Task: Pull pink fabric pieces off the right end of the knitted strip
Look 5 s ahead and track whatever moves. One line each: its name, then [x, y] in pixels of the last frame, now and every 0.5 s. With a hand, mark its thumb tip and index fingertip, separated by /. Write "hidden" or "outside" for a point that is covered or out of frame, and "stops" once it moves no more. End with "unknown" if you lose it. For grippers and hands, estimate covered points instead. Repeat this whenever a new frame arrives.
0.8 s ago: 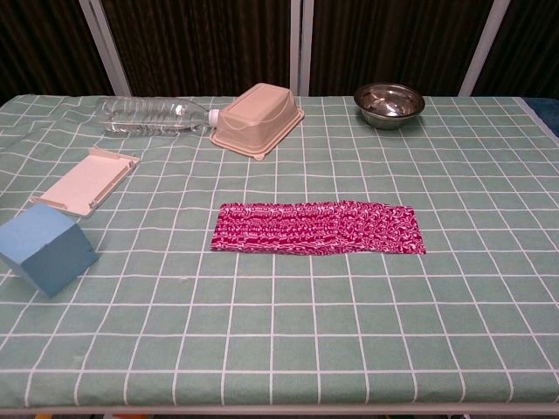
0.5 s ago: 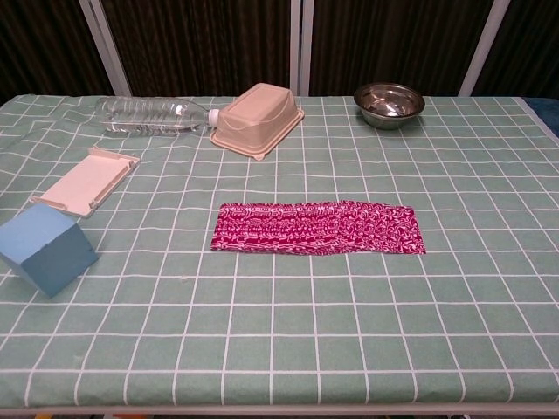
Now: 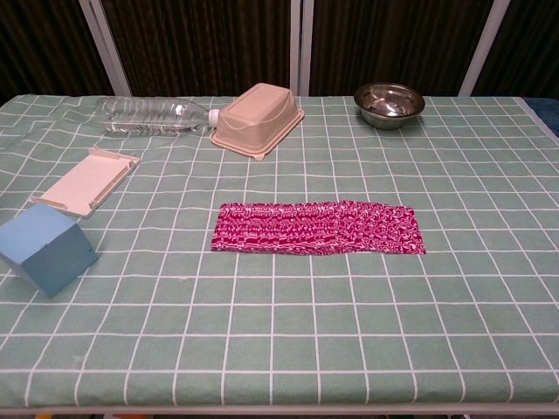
pink patterned card: [401, 229] [401, 229] [401, 229] [401, 229] [401, 229] [402, 229] [415, 228] [449, 227] [486, 230] [499, 234] [499, 236]
five-fingered robot hand: outside outside outside [519, 226]/[458, 190] [469, 240]/[414, 214] [450, 246]/[396, 225] [463, 251]/[408, 229] [498, 253]/[443, 229] [535, 256]/[479, 231] [514, 235]/[459, 209] [465, 223]/[413, 199]

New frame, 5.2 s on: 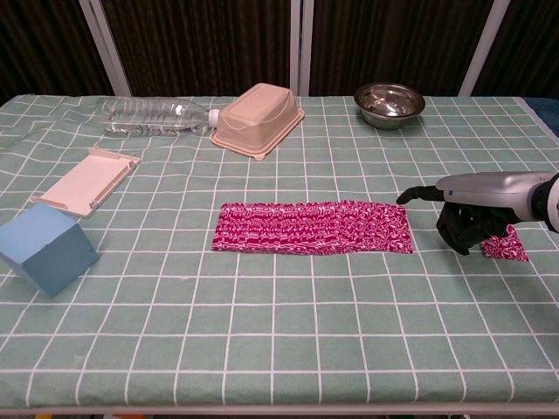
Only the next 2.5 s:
pink patterned card: [389, 229] [389, 229] [401, 242] [420, 267] [435, 288] [441, 293]
five-fingered robot hand: [447, 224]/[397, 203] [442, 239]/[390, 218] [454, 248]/[403, 234] [474, 269]/[420, 259] [493, 284]/[438, 276] [498, 266]/[452, 272]

